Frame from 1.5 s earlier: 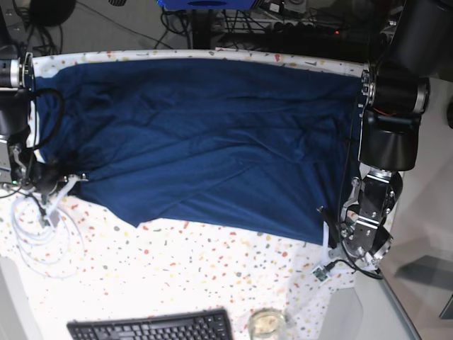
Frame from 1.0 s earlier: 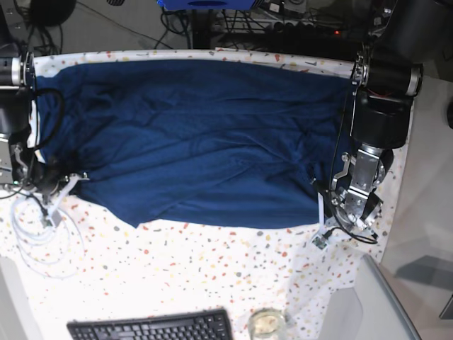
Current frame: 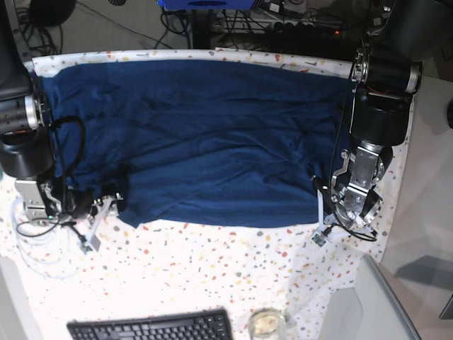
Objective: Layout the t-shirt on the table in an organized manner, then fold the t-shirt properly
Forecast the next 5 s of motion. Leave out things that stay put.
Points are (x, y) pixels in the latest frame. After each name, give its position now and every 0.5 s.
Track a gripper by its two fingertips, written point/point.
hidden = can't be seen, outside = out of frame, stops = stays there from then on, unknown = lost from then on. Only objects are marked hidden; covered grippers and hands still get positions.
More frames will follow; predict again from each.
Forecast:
dark blue t-shirt: (200, 142) (201, 144) (202, 146) (202, 134) (202, 120) (202, 116) stops
robot's left gripper: (339, 214)/(338, 213) (346, 217)/(345, 216) (353, 223)/(352, 223) (361, 193)/(360, 192) (373, 135)/(372, 134) (367, 124)/(366, 123) (366, 120)/(365, 120) (363, 114)/(362, 114) (381, 123)/(359, 118) (341, 127)/(341, 127) (340, 111)/(340, 111)
robot's right gripper: (121, 210)/(97, 214) (110, 215)/(109, 215) (103, 231)/(103, 231) (102, 206)/(101, 206) (86, 171)/(85, 172) (87, 129)/(87, 130) (99, 127)/(99, 128) (100, 119)/(99, 119) (75, 136)/(55, 142) (69, 165)/(67, 165) (43, 145)/(43, 145)

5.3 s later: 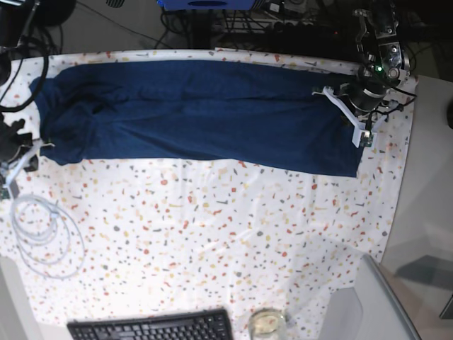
dark blue t-shirt: (202, 113) (202, 113) (202, 113) (204, 113) (204, 113) (204, 113) (204, 113) (204, 113) (203, 111) (194, 111) (187, 111)
robot's left gripper: (349, 122)/(349, 122) (341, 107)/(341, 107) (350, 108)/(350, 108) (387, 106)/(387, 106) (377, 113)/(377, 113) (385, 118)/(356, 120) (381, 115)/(354, 119) (353, 120)/(342, 121) (373, 112)/(371, 113) (358, 125)/(356, 125) (222, 123)/(219, 122)
robot's right gripper: (34, 170)/(33, 170) (37, 153)/(37, 152) (27, 167)/(27, 167) (100, 115)/(99, 115) (91, 111)/(90, 111) (80, 114)/(80, 114) (80, 115)/(80, 115) (80, 116)/(80, 116) (80, 116)/(80, 116) (80, 116)/(79, 116) (79, 120)/(78, 120)

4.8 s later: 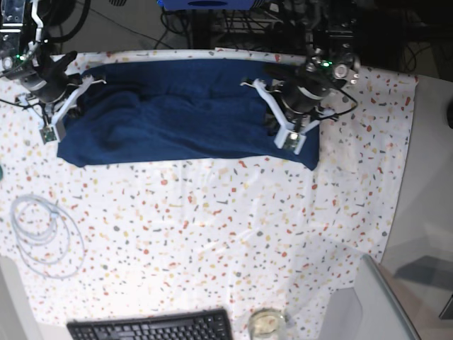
dark blue t-shirt: (189, 111) (184, 111) (179, 111) (175, 111) stops
robot's left gripper: (274, 126)/(271, 125) (208, 116)/(205, 114) (194, 115)/(192, 114) (194, 108)/(192, 107) (173, 106)/(153, 87) (270, 122)/(270, 122) (252, 126)/(252, 126) (209, 151)/(209, 151) (208, 175)/(208, 175) (243, 130)/(243, 130) (191, 150)/(191, 150)
robot's right gripper: (79, 118)/(78, 118) (78, 121)/(78, 121) (78, 126)/(78, 126) (78, 126)/(78, 126) (78, 126)/(78, 126) (77, 127)/(77, 127) (77, 132)/(76, 132) (77, 135)/(77, 135) (77, 139)/(76, 139) stops

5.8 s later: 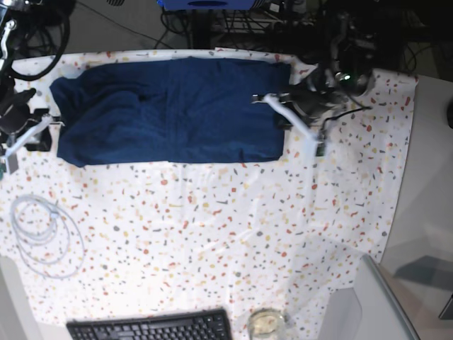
dark blue t-shirt: (173, 111) (173, 111) (167, 112) (161, 112) (160, 112) (181, 111) (194, 110) (195, 110) (198, 110) stops
robot's left gripper: (288, 124)/(287, 124) (348, 131)/(348, 131) (285, 132)/(285, 132) (256, 138)/(256, 138) (259, 134)/(259, 134) (259, 128)/(259, 128) (268, 127)/(268, 126) (376, 96)/(376, 96) (391, 94)/(391, 94) (389, 98)/(389, 98) (414, 100)/(413, 100)
robot's right gripper: (49, 153)/(38, 151) (57, 129)/(36, 122) (80, 116)/(58, 111) (94, 119)/(74, 115) (84, 129)/(82, 129) (148, 118)/(146, 118) (181, 118)/(178, 118) (208, 120)/(179, 127) (244, 104)/(216, 118) (281, 97)/(252, 117) (202, 110)/(201, 110)

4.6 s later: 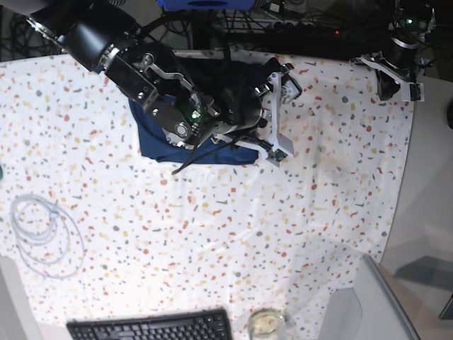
robot's left gripper: (389, 98)/(389, 98) (416, 101)/(415, 101) (414, 100)/(414, 100) (413, 97)/(413, 97) stops
robot's right gripper: (296, 99)/(266, 121) (203, 114)/(200, 116) (214, 107)/(185, 121) (209, 110)/(187, 120) (233, 96)/(232, 96) (261, 70)/(247, 82) (224, 114)/(196, 126) (211, 125)/(187, 134) (218, 134)/(214, 135) (244, 160)/(240, 162) (217, 126)/(207, 129)

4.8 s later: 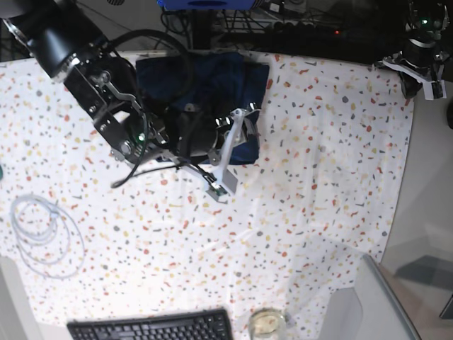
robot's left gripper: (414, 94)/(414, 94) (414, 95)/(414, 95) (414, 95)/(414, 95) (414, 94)/(414, 94) (414, 95)/(414, 95) (413, 93)/(413, 93) (413, 94)/(413, 94) (414, 94)/(414, 94) (412, 95)/(412, 95) (362, 107)/(362, 107) (300, 124)/(267, 127)
robot's right gripper: (249, 141)/(234, 147) (188, 125)/(187, 125) (213, 141)/(212, 142) (252, 184)/(251, 184) (238, 110)/(215, 116) (251, 99)/(226, 109) (252, 100)/(243, 104) (265, 108)/(264, 109) (274, 104)/(272, 106) (191, 167)/(157, 175) (113, 146)/(112, 146)

